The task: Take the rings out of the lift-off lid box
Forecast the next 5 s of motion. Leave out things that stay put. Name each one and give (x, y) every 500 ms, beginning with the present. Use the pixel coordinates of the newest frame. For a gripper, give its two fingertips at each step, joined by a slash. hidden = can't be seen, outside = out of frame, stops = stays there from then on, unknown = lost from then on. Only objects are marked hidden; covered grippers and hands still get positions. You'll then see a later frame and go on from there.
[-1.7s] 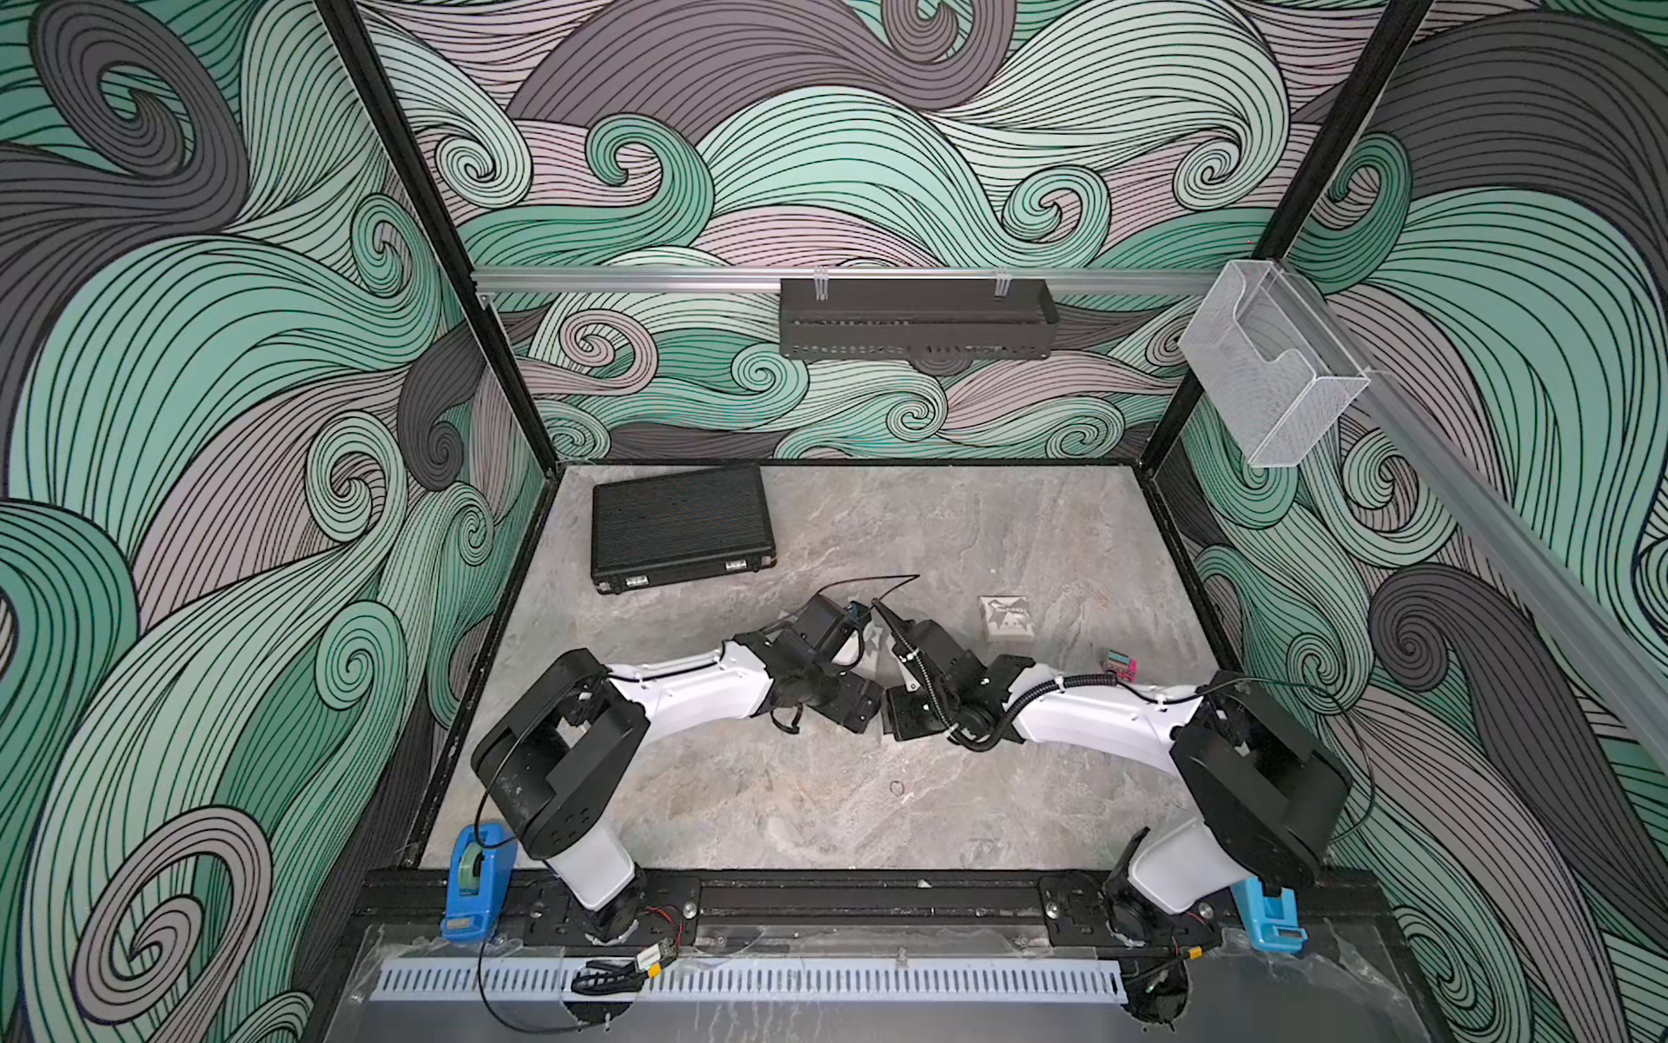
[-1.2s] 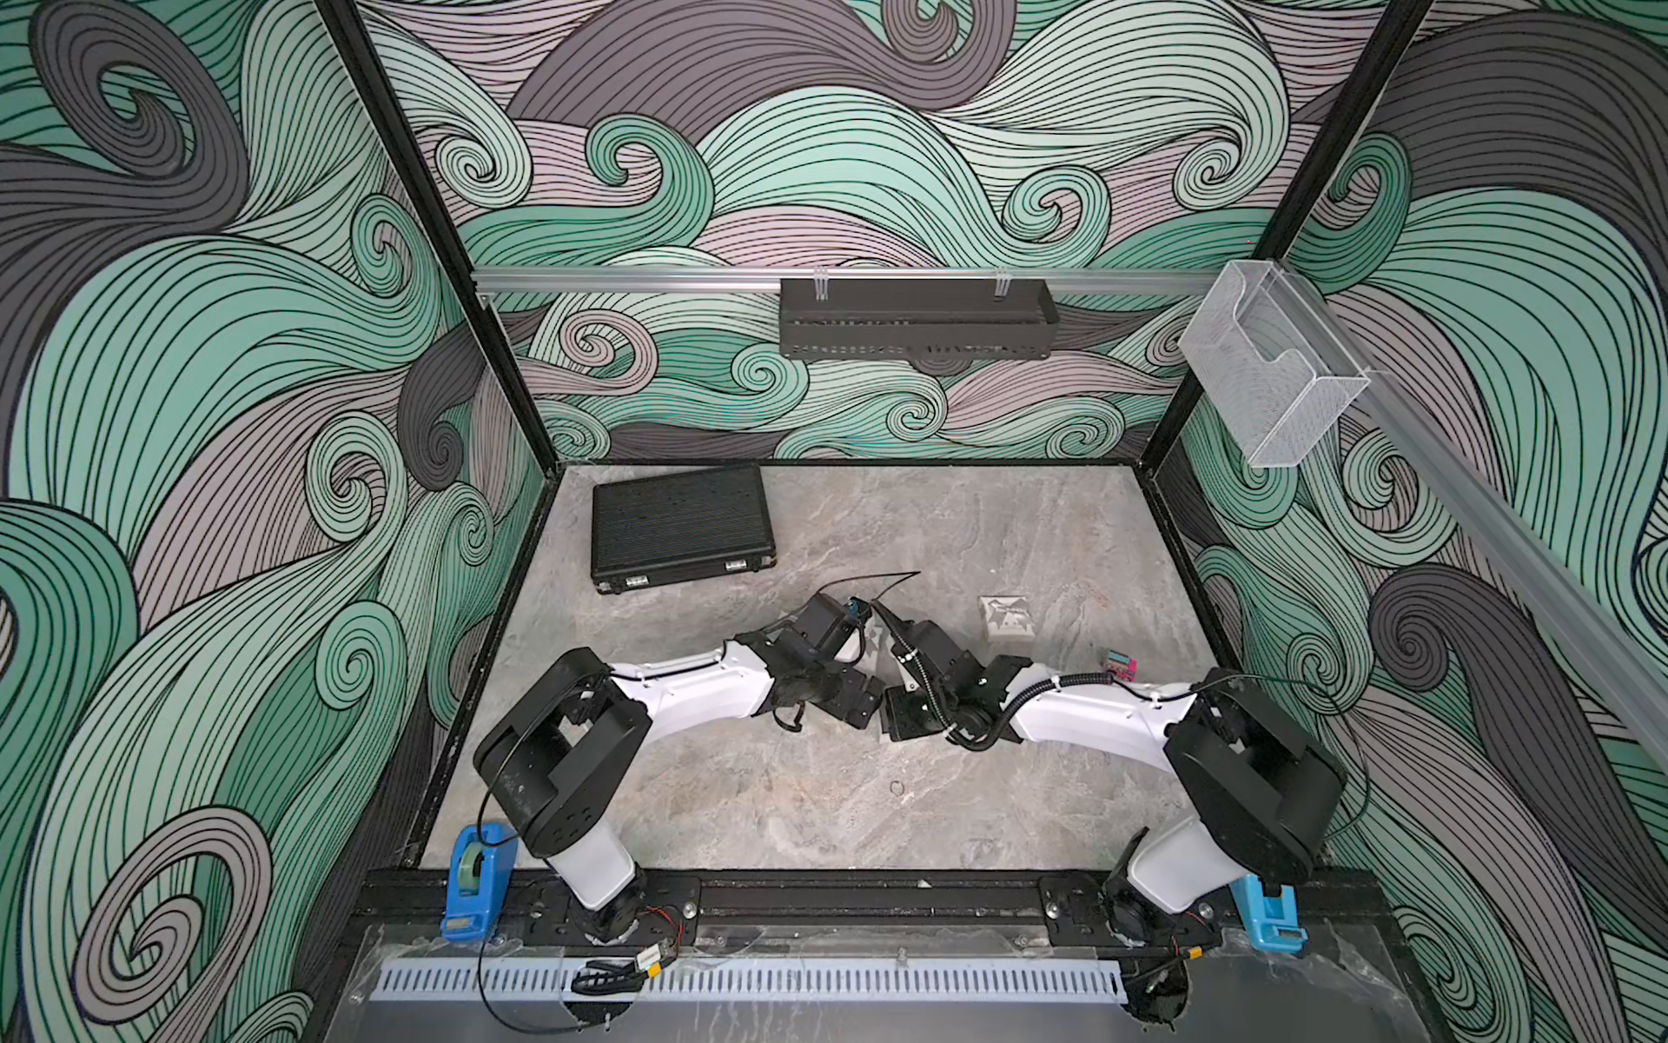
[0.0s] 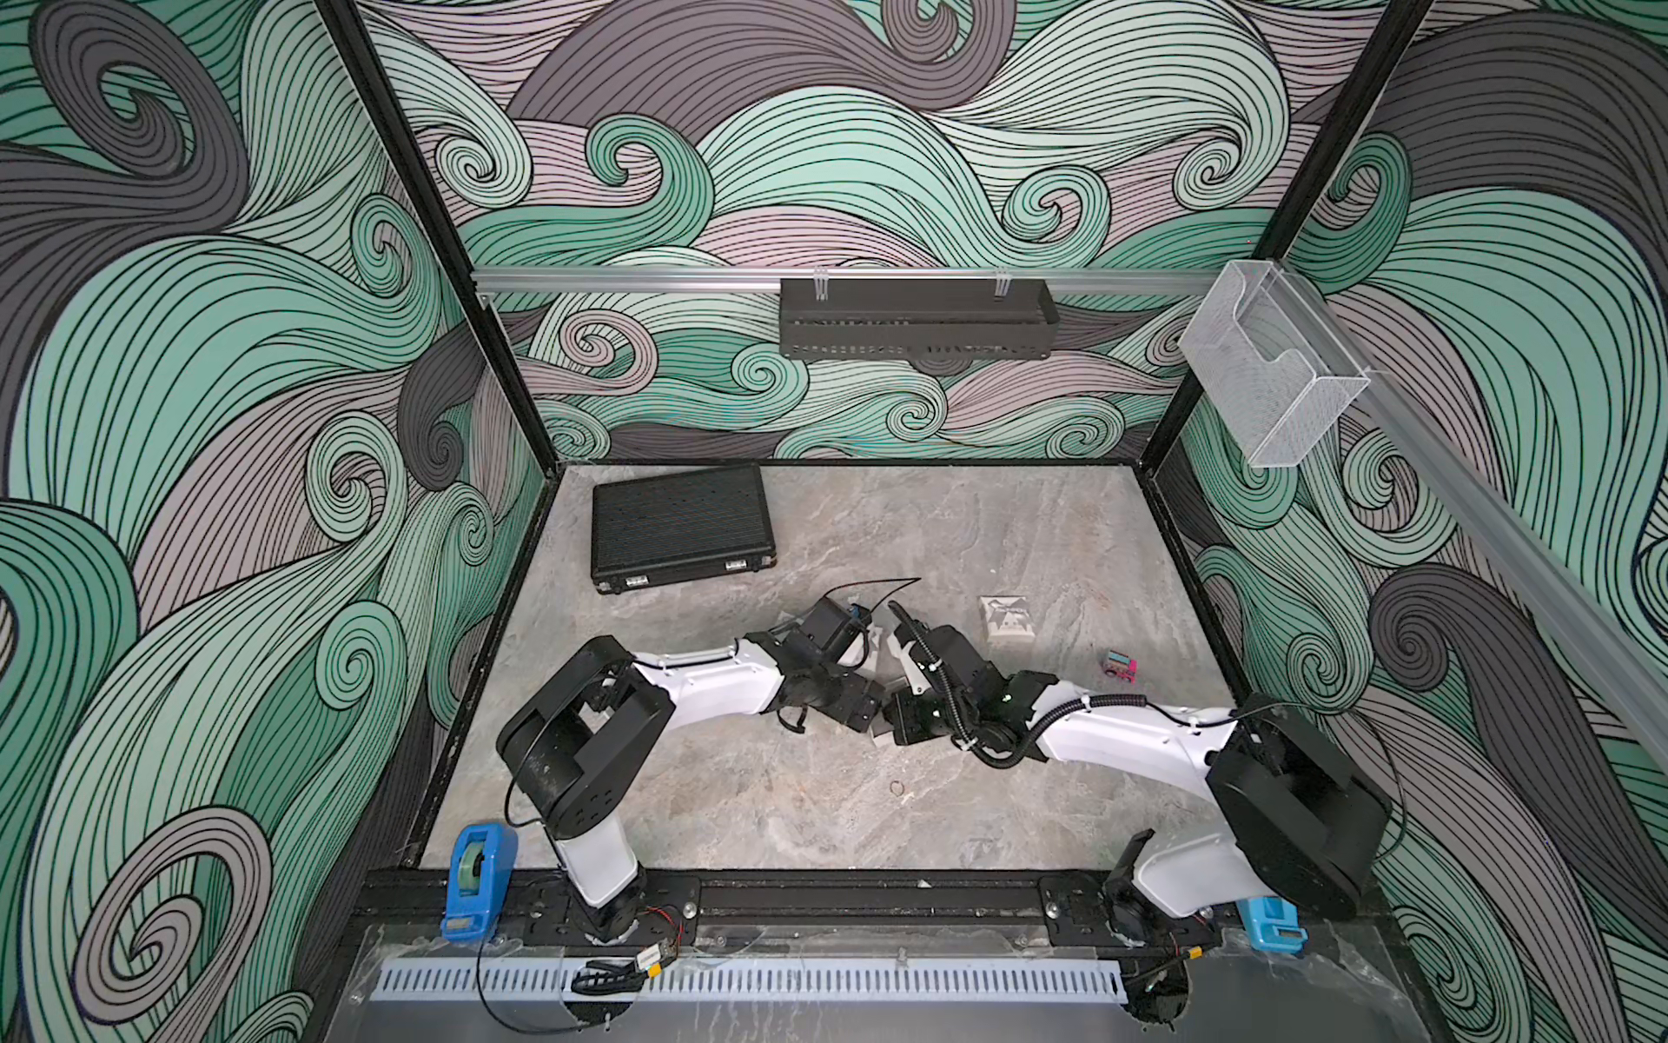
white open box base: (886, 714) (886, 714) (886, 714) (886, 714) (886, 714) (885, 714) (884, 714) (884, 714) (889, 709) (913, 677) (933, 621)
small silver ring: hidden hidden (910, 725) (923, 787) stops
robot's left gripper: (824, 681)/(877, 709) (824, 682)/(877, 710) (819, 669)/(873, 698) (808, 652)/(864, 683) (805, 648)/(862, 679) (801, 643)/(857, 676) (781, 663)/(837, 697) (786, 658)/(841, 695) stops
robot's right gripper: (885, 714)/(887, 714) (884, 711)/(886, 711) (909, 725)/(911, 724) (927, 789)/(930, 788) (917, 787)/(919, 787) (915, 774)/(951, 766) (891, 721)/(943, 708) (901, 719)/(931, 712) (907, 711)/(909, 710) (949, 678)/(951, 678) (956, 621)/(959, 621)

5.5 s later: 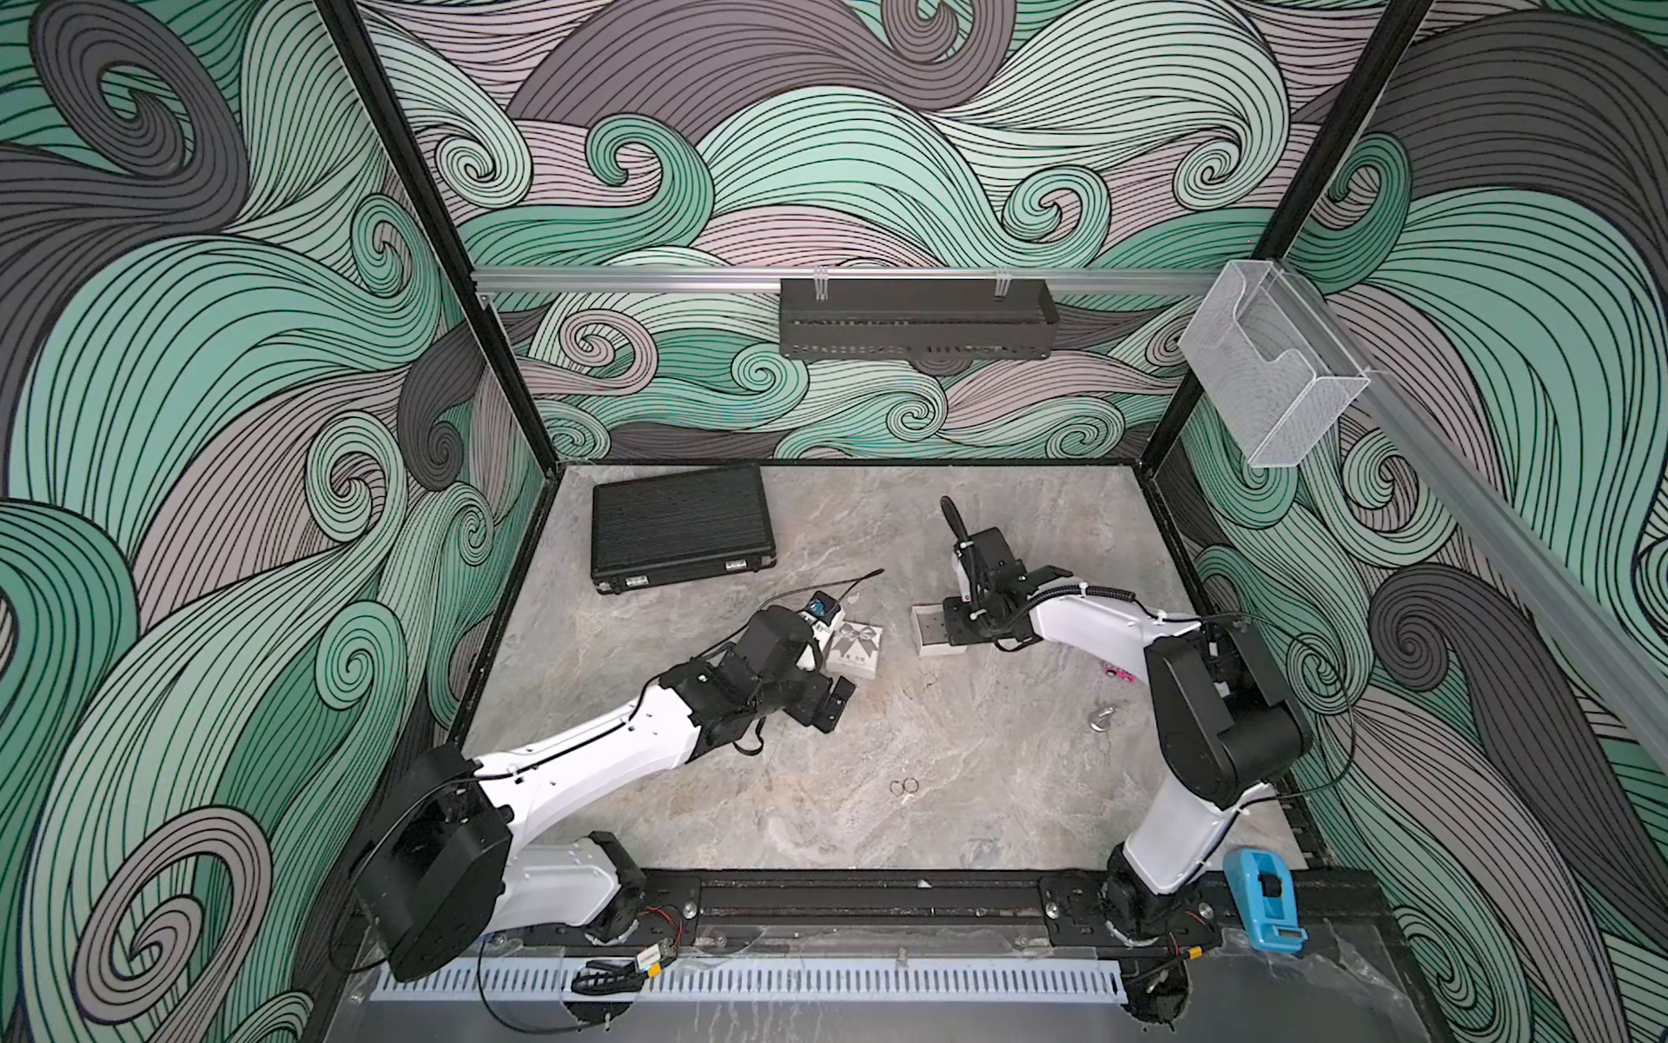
robot's right gripper: (958, 626)/(963, 626) (960, 604)/(1019, 600) (977, 607)/(1038, 608) (977, 613)/(1035, 614) (977, 615)/(1029, 615) (979, 617)/(1027, 618) (977, 619)/(1031, 621) (978, 623)/(1025, 626) (980, 623)/(1023, 625) (960, 620)/(1005, 615) (936, 638)/(981, 632)

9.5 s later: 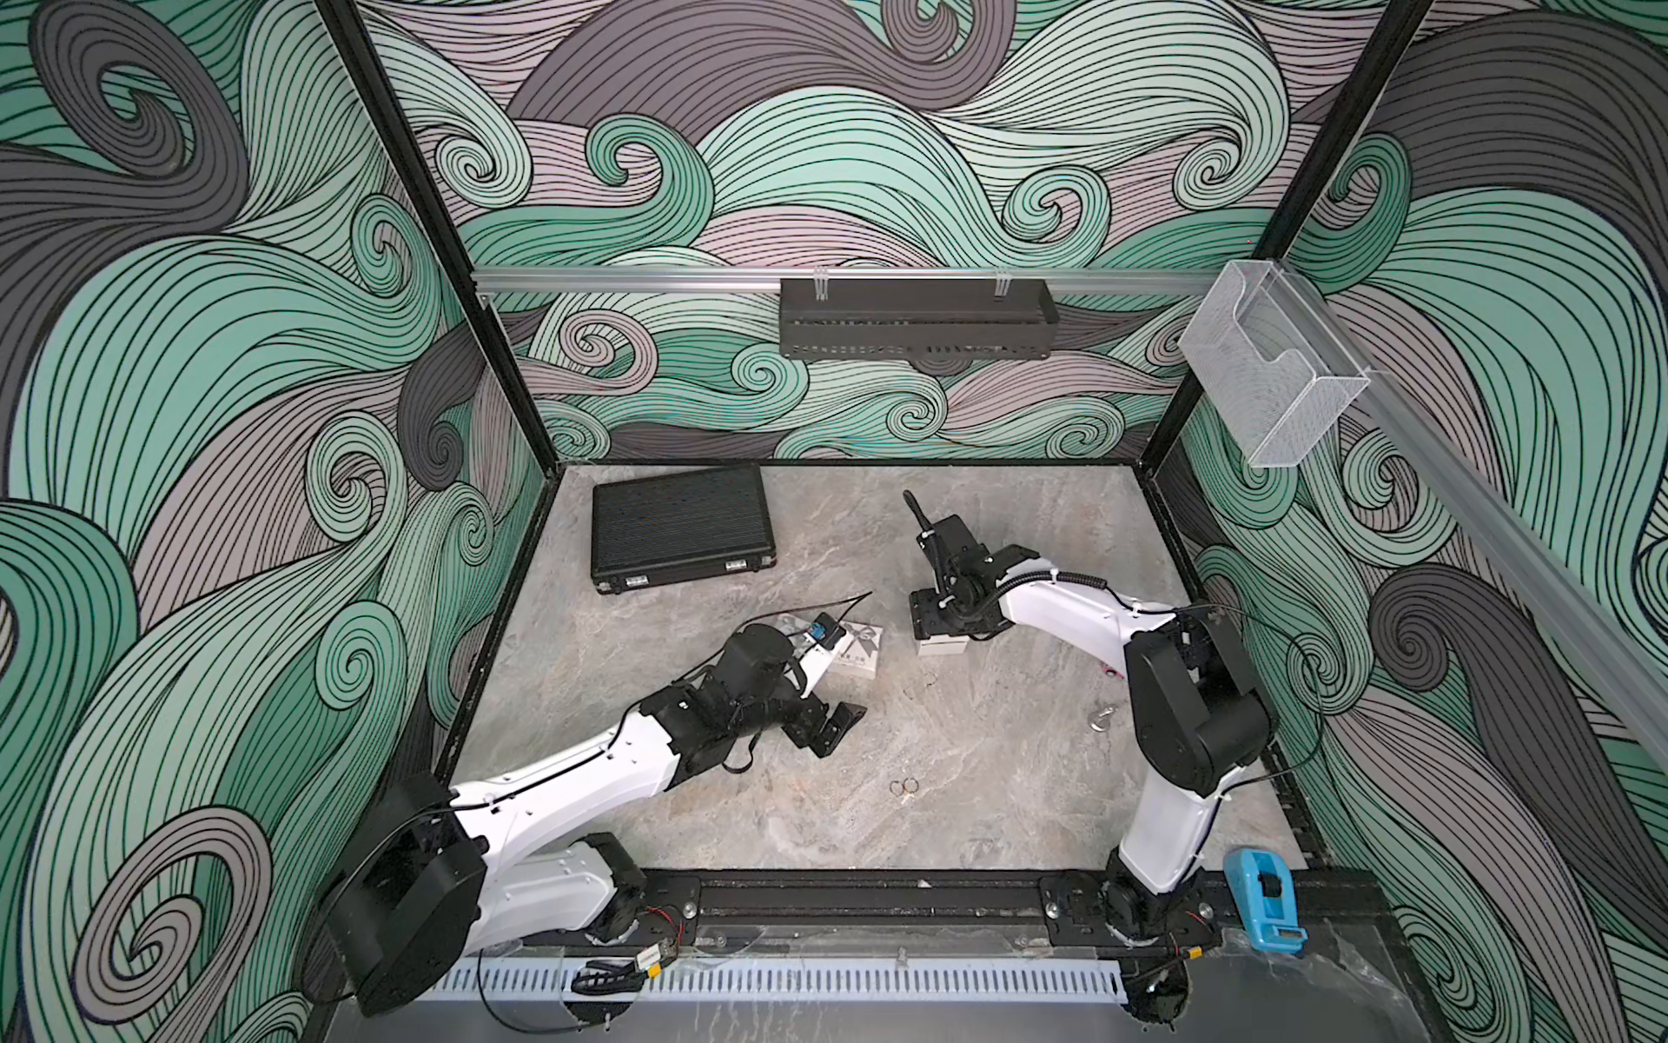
robot's left gripper: (817, 664)/(863, 712) (817, 664)/(863, 712) (814, 655)/(862, 701) (842, 608)/(893, 648) (849, 609)/(898, 650) (847, 610)/(896, 650) (854, 600)/(903, 638) (874, 592)/(922, 630) (882, 591)/(929, 627) (881, 598)/(927, 634) (872, 603)/(919, 636)
robot's right gripper: (919, 624)/(963, 620) (918, 629)/(966, 624) (920, 617)/(982, 611) (952, 623)/(1012, 624) stops

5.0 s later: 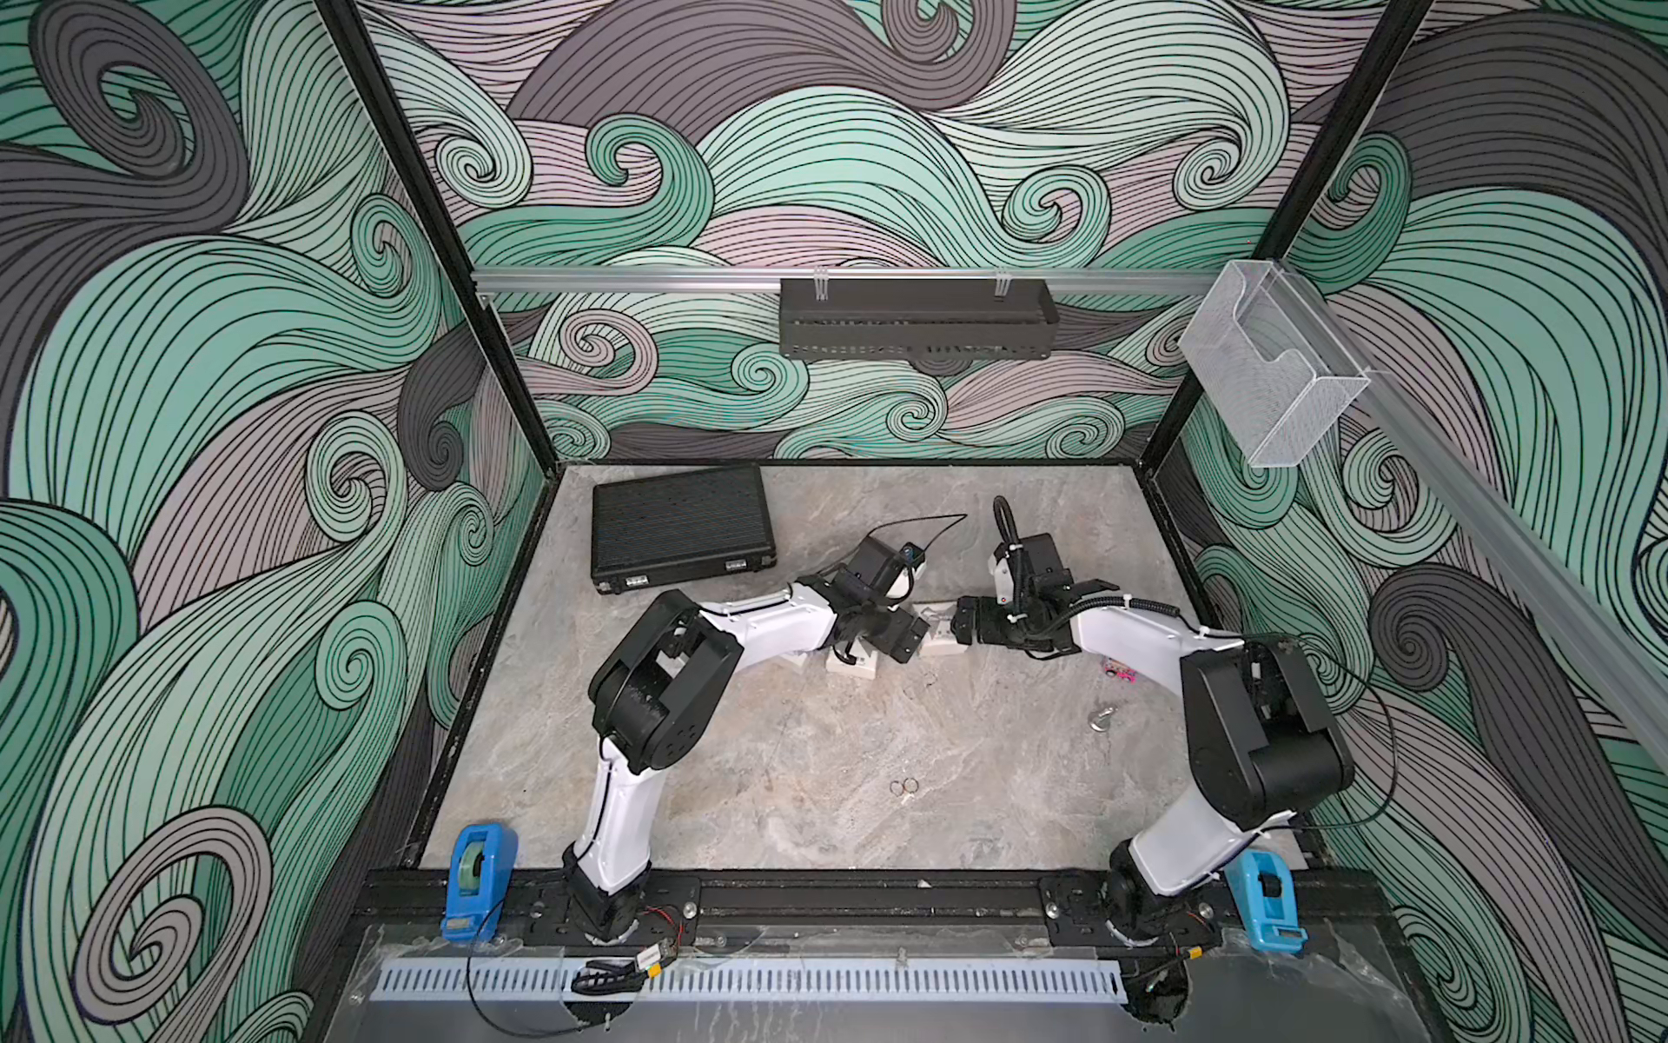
white open box base: (941, 628) (941, 628) (941, 628) (941, 628) (941, 628) (941, 628) (941, 628) (948, 625) (959, 600) (971, 565) (974, 565)
white box lid with bow: (941, 626) (941, 626) (941, 626) (941, 626) (941, 626) (941, 626) (941, 626) (948, 622) (959, 596) (971, 560) (972, 560)
robot's left gripper: (872, 603)/(919, 636) (875, 579)/(924, 612) (869, 581)/(917, 610) (869, 582)/(917, 610) (853, 589)/(903, 620) (807, 631)/(857, 674) (798, 647)/(848, 688) stops
robot's right gripper: (953, 626)/(1009, 633) (944, 612)/(1000, 618) (944, 614)/(1000, 620) (945, 622)/(1000, 628) (941, 616)/(998, 617) (915, 628)/(973, 620) (915, 636)/(969, 629) (922, 632)/(967, 626) (957, 565)/(1001, 564) stops

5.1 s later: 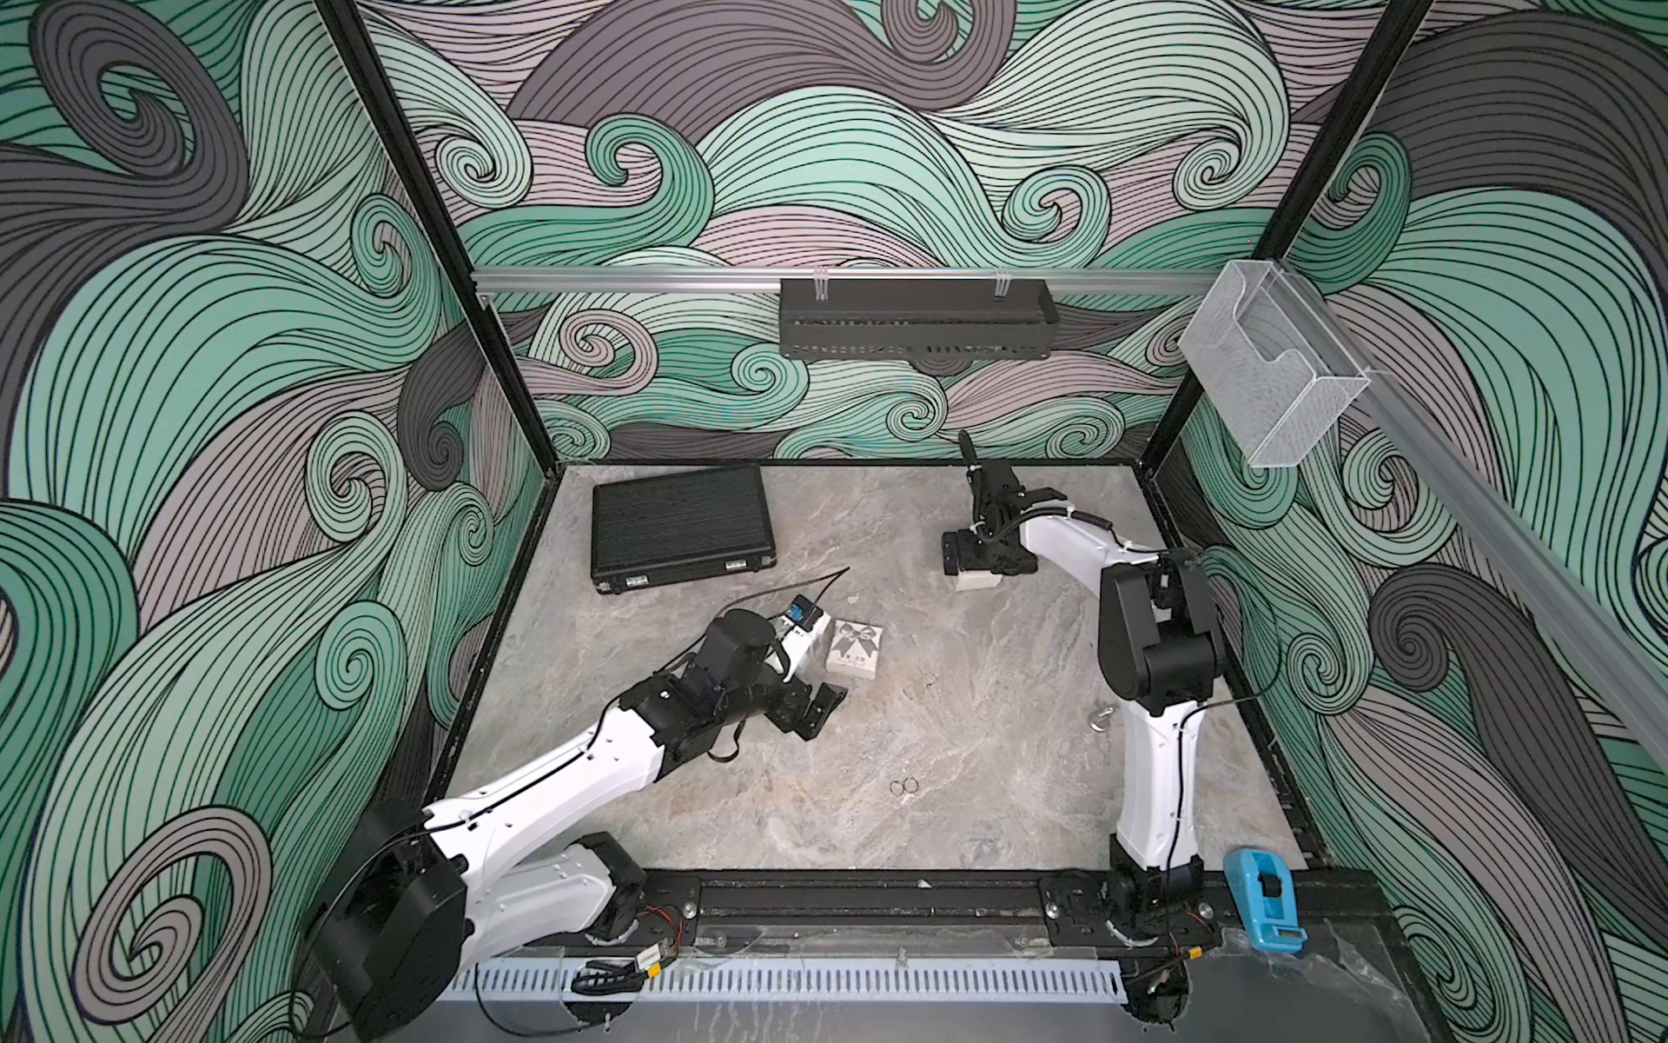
white gift box with bow: (855, 649) (855, 649) (855, 649) (855, 649) (852, 649) (881, 654) (936, 675) stops
robot's left gripper: (794, 651)/(844, 693) (770, 649)/(824, 691) (759, 682)/(812, 721) (749, 687)/(803, 727) (748, 687)/(802, 727) (749, 687)/(803, 726) (761, 682)/(814, 724) (779, 672)/(829, 714) stops
robot's right gripper: (951, 564)/(1007, 563) (894, 588)/(959, 586) (846, 648)/(910, 645) (829, 641)/(892, 640) (829, 643)/(884, 642) (865, 647)/(909, 647) (909, 669)/(965, 664) (955, 578)/(1016, 583) (960, 565)/(1016, 570) stops

